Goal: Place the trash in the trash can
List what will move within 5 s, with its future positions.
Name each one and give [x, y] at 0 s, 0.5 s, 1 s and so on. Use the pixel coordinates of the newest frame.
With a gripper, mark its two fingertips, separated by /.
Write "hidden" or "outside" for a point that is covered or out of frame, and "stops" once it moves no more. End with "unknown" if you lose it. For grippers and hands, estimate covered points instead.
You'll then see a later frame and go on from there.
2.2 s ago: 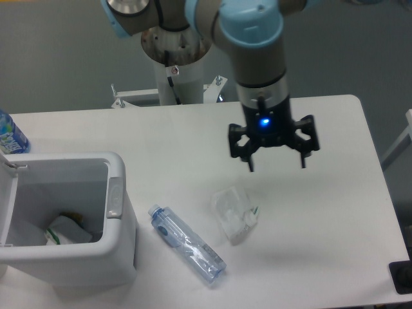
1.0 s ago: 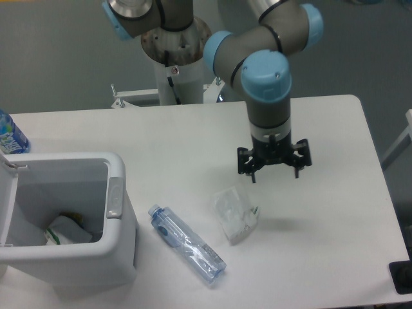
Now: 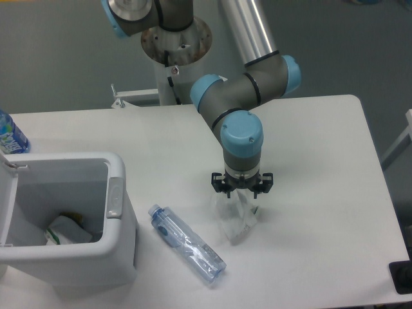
crumpled white plastic wrapper: [235, 214] [236, 213] [242, 210] [183, 205] [88, 202] [59, 212] [79, 230] stops
gripper: [251, 195]/[233, 194] [245, 193]/[245, 193] [256, 184]/[256, 184] [240, 173]/[240, 173] [90, 169]/[90, 169] [81, 163]/[23, 149] [157, 168]/[104, 165] [271, 195]/[230, 211] [264, 228]/[229, 246] [237, 247]/[204, 262] [231, 256]/[198, 271]

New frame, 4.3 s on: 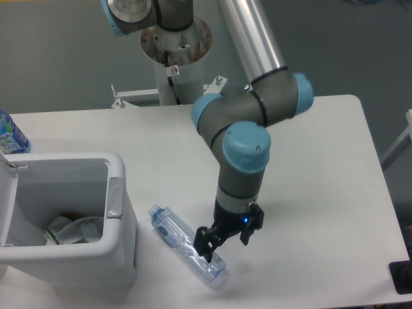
clear plastic bottle: [188, 245] [188, 245] [188, 244] [189, 243] [191, 240] [197, 232] [201, 230] [230, 233] [245, 231] [181, 218] [89, 221]
gripper: [241, 242]/[208, 258] [231, 252]/[198, 268] [227, 258]/[195, 273] [227, 259]/[195, 274] [223, 262]/[201, 272] [222, 260]/[201, 270] [222, 259]/[202, 268] [267, 265]/[242, 276] [303, 252]/[271, 267] [216, 236]/[176, 247] [96, 247]/[51, 252]

